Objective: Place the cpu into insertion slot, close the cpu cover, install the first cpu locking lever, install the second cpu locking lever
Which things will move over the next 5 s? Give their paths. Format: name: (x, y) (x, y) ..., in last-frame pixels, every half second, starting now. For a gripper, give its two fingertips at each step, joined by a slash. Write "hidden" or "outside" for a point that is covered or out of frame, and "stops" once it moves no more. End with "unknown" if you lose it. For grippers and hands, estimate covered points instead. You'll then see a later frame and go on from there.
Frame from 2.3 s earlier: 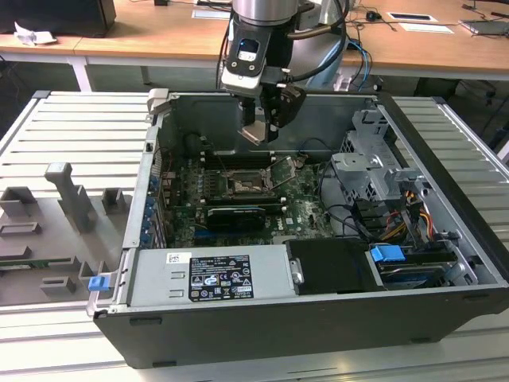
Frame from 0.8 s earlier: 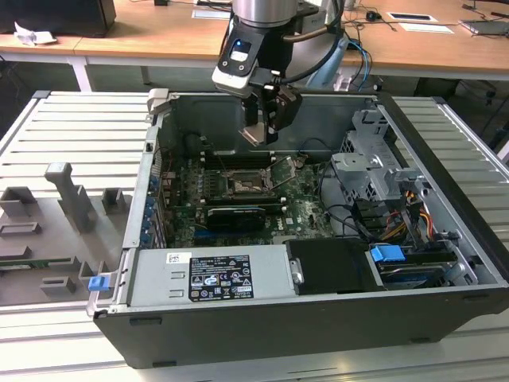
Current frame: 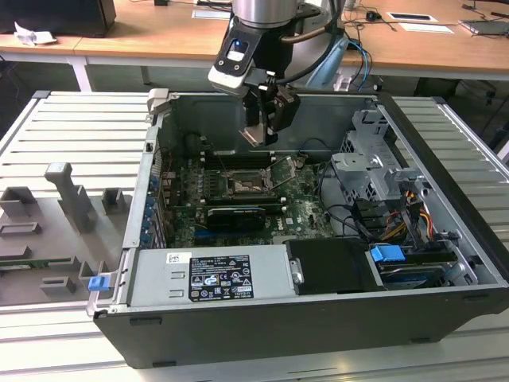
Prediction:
gripper: (269, 146)/(253, 131) (268, 147)/(255, 131) (268, 148)/(256, 131) (267, 149)/(257, 132) (267, 150)/(258, 133) (266, 151)/(259, 133) (266, 152)/(260, 134) stops

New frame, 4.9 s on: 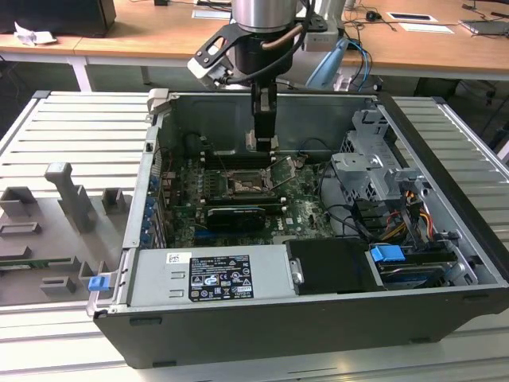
silver cpu chip: (262, 141) (262, 142) (262, 143) (261, 144) (261, 145) (261, 147) (261, 148) (261, 150) (261, 151) (260, 153) (260, 156)
gripper: (264, 154)/(263, 136) (263, 154)/(263, 136) (263, 154)/(264, 137) (262, 155)/(264, 137) (261, 155)/(265, 138) (261, 157)/(264, 140) (262, 160)/(263, 142) (262, 162)/(262, 145) (262, 164)/(262, 146) stops

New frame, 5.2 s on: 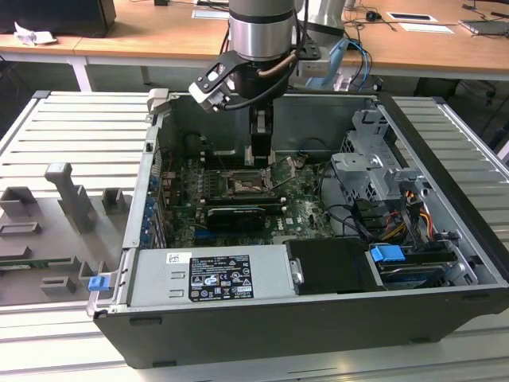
silver cpu chip: (260, 157) (260, 159) (259, 160) (259, 161) (259, 162) (259, 163) (259, 164) (259, 165) stops
gripper: (261, 169)/(261, 151) (261, 171)/(261, 153) (261, 172)/(261, 155) (261, 174)/(261, 156) (261, 175)/(260, 157) (260, 176)/(260, 158) (260, 177)/(260, 160) stops

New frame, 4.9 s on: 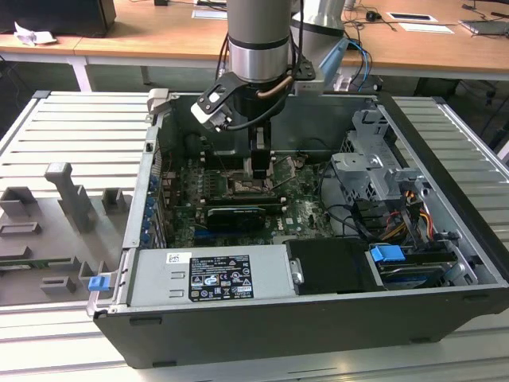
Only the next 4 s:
gripper: (260, 181)/(259, 163) (260, 182)/(259, 164) (260, 184)/(259, 166) (259, 187)/(258, 169) (258, 187)/(257, 169) (258, 188)/(256, 171) (258, 187)/(256, 170) (257, 187)/(255, 170) (253, 188)/(251, 171)

